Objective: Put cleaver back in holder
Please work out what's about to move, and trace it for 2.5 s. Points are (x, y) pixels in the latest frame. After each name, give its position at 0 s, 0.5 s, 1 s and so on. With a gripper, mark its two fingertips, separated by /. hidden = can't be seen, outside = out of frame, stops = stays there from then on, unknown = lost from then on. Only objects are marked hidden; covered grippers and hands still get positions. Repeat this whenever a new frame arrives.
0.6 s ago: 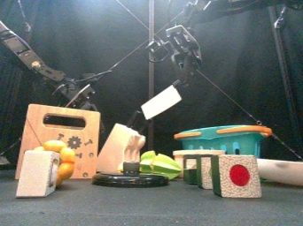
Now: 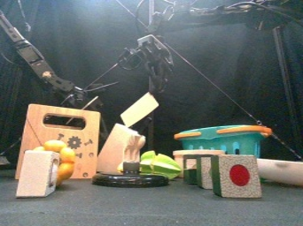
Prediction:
toy cleaver with black handle: (143, 106) (143, 110) (140, 110) (133, 118) (126, 126) (122, 131)
robot's right gripper: (155, 86)/(158, 89) (156, 89)/(159, 92) (150, 89)/(154, 92) (147, 94)/(150, 96) (133, 95)/(137, 98) (128, 79)/(138, 87)

